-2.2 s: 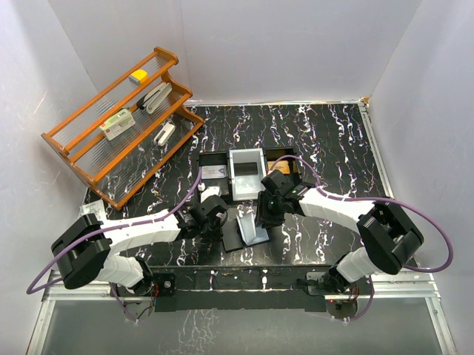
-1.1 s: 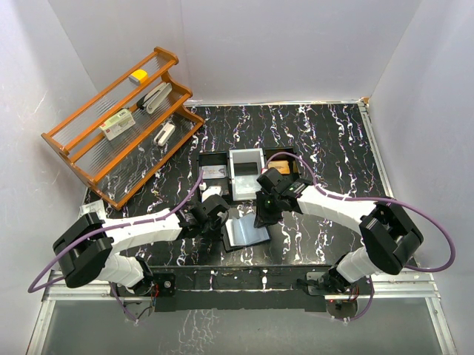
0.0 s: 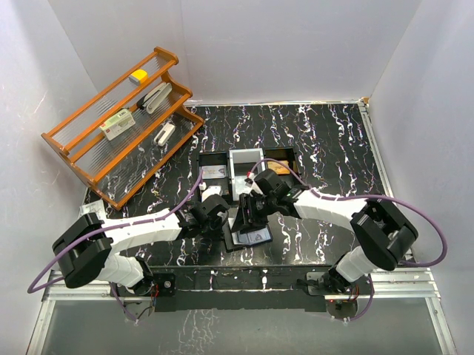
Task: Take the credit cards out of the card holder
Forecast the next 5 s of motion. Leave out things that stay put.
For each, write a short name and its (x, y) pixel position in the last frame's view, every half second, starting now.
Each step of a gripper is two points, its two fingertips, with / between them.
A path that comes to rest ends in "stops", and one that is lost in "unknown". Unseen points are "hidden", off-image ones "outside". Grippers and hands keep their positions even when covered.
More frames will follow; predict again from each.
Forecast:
robot's left gripper: (220, 232)/(222, 232) (217, 233)/(221, 233) (212, 230)/(221, 230) (229, 225)/(235, 225) (230, 230)/(235, 230) (227, 237)/(230, 237) stops
robot's right gripper: (232, 231)/(239, 232) (228, 235)/(239, 236) (236, 230)/(242, 230) (238, 231)/(242, 232) (242, 227)/(248, 227) (240, 229)/(247, 230) (239, 233)/(243, 233) (241, 230)/(246, 230) (241, 230)/(247, 230) (240, 232)/(243, 233) (244, 233)/(245, 233)

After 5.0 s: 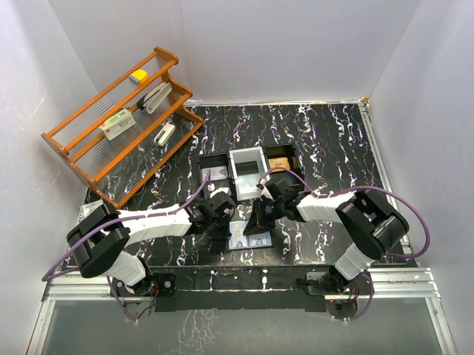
robot's left gripper: (229, 236)/(230, 236) (231, 235)/(232, 235) (231, 235)/(232, 235) (229, 234)/(231, 235) (241, 226)/(246, 226) (242, 235)/(244, 235) stops
robot's right gripper: (243, 233)/(245, 234) (249, 231)/(250, 232) (255, 234)/(256, 234) (260, 233)/(261, 233) (257, 227)/(258, 228) (257, 228)/(258, 228) (253, 229)/(256, 231) (255, 222)/(261, 225) (253, 228)/(258, 230) (252, 229)/(256, 231) (250, 228)/(252, 230)

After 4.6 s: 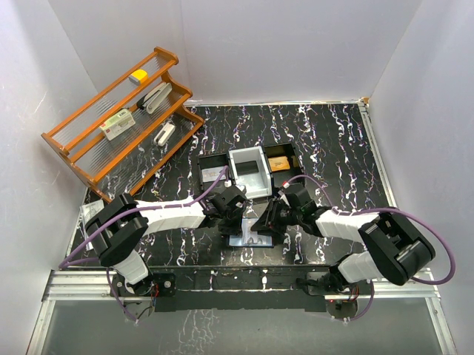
grey credit card: (251, 231) (251, 231) (251, 230) (256, 220) (260, 207) (260, 191) (232, 179) hidden hidden hidden hidden
robot's left gripper: (240, 234)/(241, 235) (240, 235)/(241, 235) (240, 235)/(241, 235) (237, 234)/(238, 234) (237, 224)/(244, 225) (204, 206)/(227, 206) (164, 193)/(191, 187) (143, 199)/(171, 192) (146, 198)/(174, 193) (143, 196)/(171, 190) (140, 195)/(169, 188)
robot's right gripper: (251, 228)/(255, 231) (251, 228)/(252, 230) (250, 229)/(251, 230) (255, 226)/(256, 226) (261, 209)/(262, 209) (263, 195)/(264, 194) (235, 182)/(236, 180) (219, 178)/(219, 176) (214, 175)/(215, 173) (211, 173)/(211, 171) (209, 176)/(209, 172)

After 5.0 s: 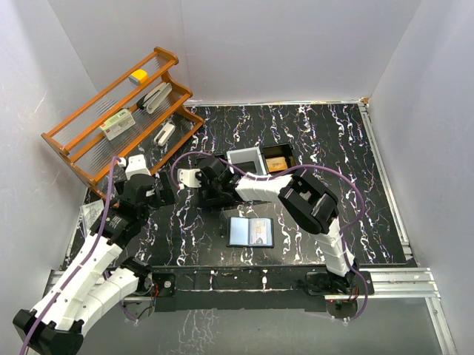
robot's left gripper: (141, 195)/(169, 189) (141, 195)/(169, 189) (141, 195)/(170, 189) (143, 195)/(171, 190) (152, 195)/(180, 192) (199, 197)/(215, 198) (232, 219)/(244, 221) (243, 224)/(251, 225) (242, 233)/(247, 232) stops
robot's right gripper: (209, 177)/(209, 172) (208, 181)/(209, 171) (205, 181)/(206, 169) (220, 151)/(245, 135) (244, 168)/(271, 165) (260, 199)/(272, 201) (260, 227)/(266, 228) (260, 228)/(266, 229) (259, 228)/(264, 229) stops

